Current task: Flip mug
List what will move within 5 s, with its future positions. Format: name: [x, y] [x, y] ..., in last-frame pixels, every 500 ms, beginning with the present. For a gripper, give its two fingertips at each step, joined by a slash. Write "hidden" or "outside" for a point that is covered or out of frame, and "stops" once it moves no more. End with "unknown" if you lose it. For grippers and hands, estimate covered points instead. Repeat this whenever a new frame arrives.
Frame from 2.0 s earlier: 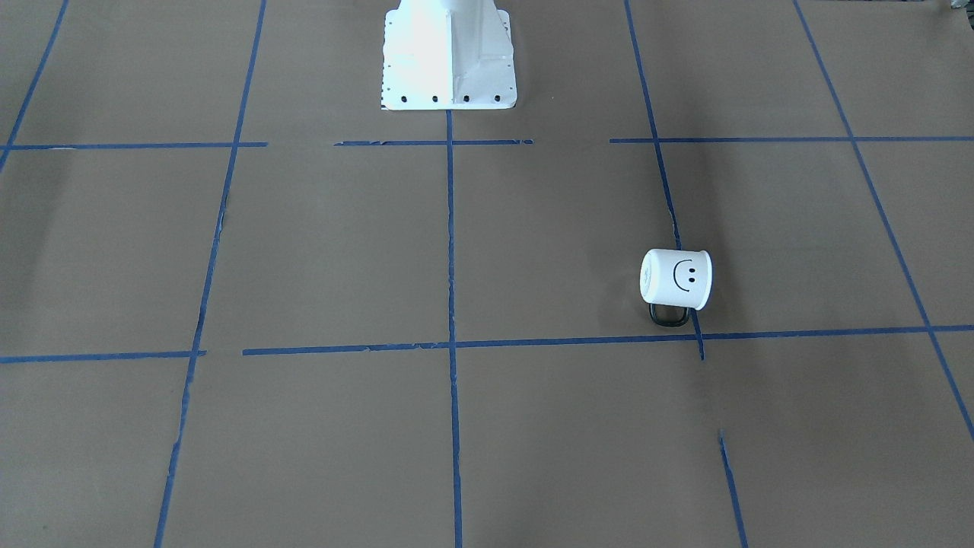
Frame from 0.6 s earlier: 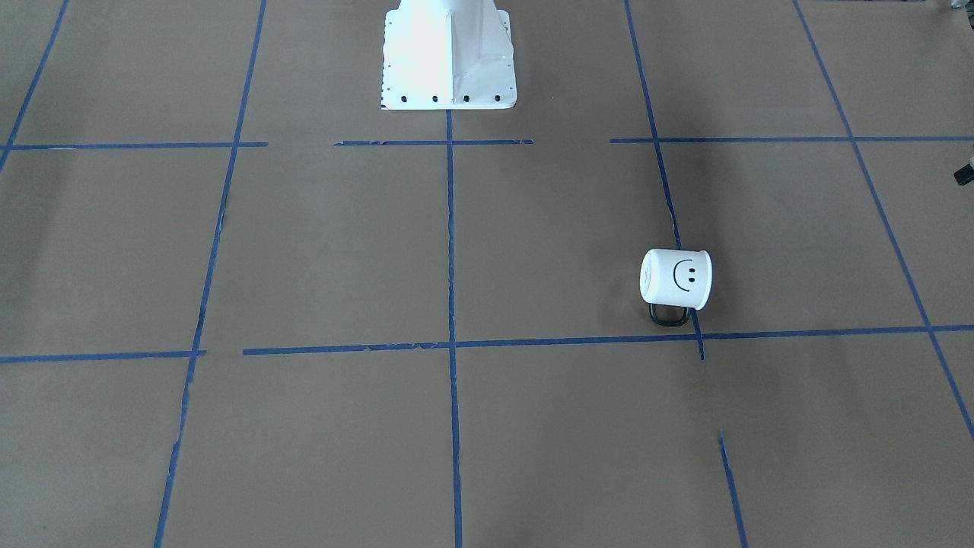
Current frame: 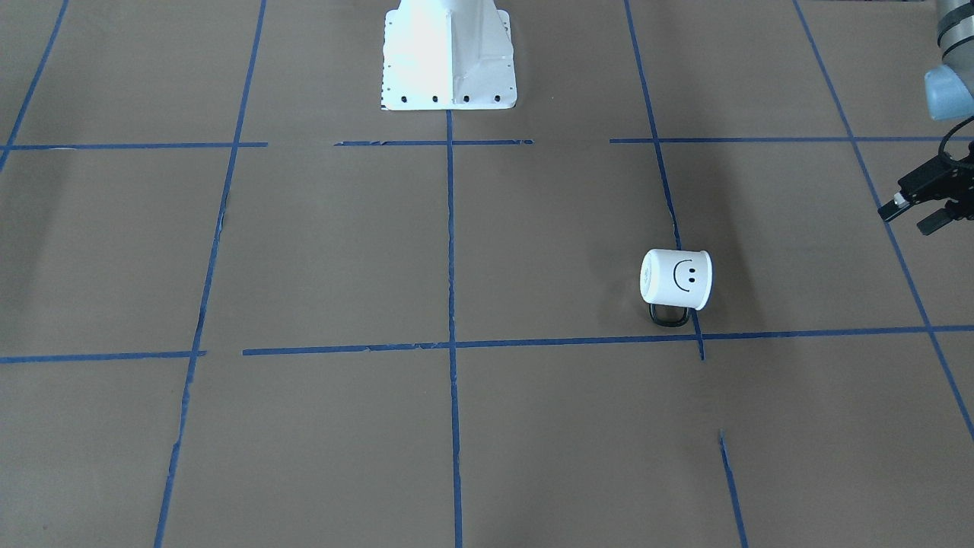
white smiley mug: [676, 282] [676, 282] [676, 282] [676, 282] [676, 282] [676, 282] [676, 282] [675, 280] [674, 277] [672, 267] [664, 264]
robot's left gripper: [919, 232]/[881, 219] [842, 275]/[814, 270] [791, 282]/[785, 280] [760, 284]/[751, 271] [742, 279]/[729, 261] [735, 281]/[723, 260] [707, 279]/[696, 257] [685, 278]/[675, 256] [671, 273]/[666, 263] [668, 261]/[667, 258] [656, 251]/[656, 249]

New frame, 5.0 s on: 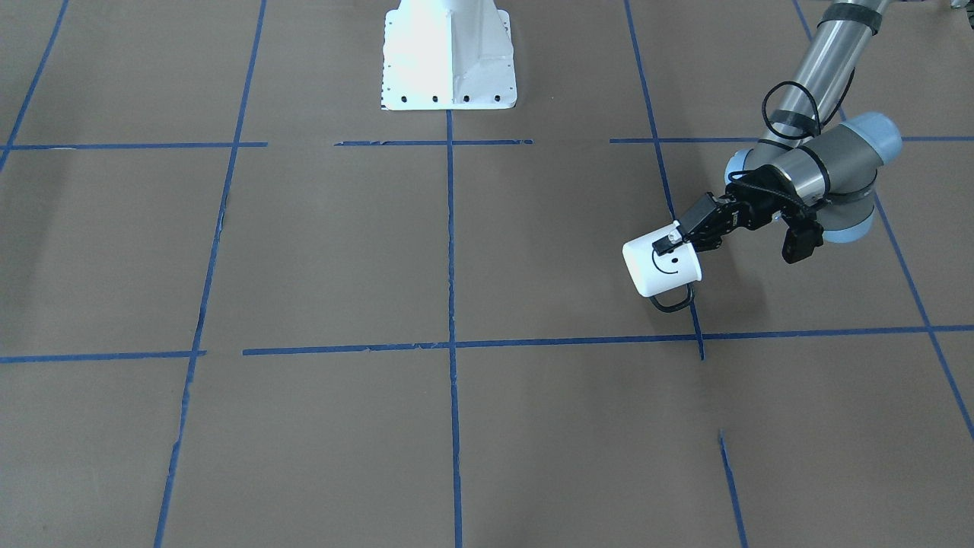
white smiley mug: [662, 265] [591, 296] [532, 308] [496, 283] [479, 280] [466, 278] [460, 275] stops
robot's left gripper: [654, 252]/[653, 251] [588, 290]/[587, 289] [500, 314]/[498, 315] [465, 287]/[462, 288] [448, 282]/[445, 282] [436, 282]/[433, 283] [432, 280]/[429, 280] [428, 279]/[425, 280] [427, 277]/[424, 278] [428, 277]/[426, 278] [445, 276]/[413, 278]

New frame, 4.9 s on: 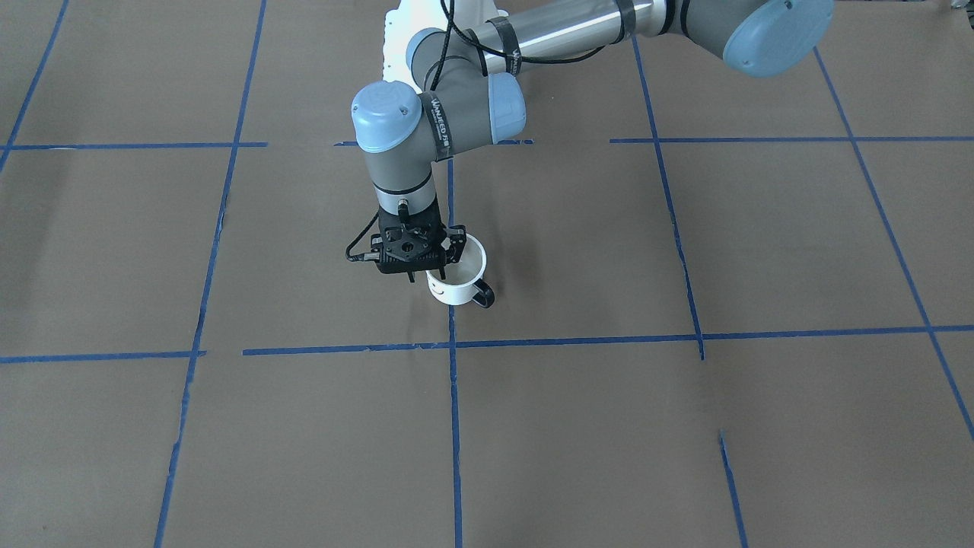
robot's left gripper: [441, 276]/[416, 279] [462, 264]/[405, 268] [534, 276]/[468, 276] [764, 295]/[690, 289] outside/[972, 241] outside outside outside outside outside outside

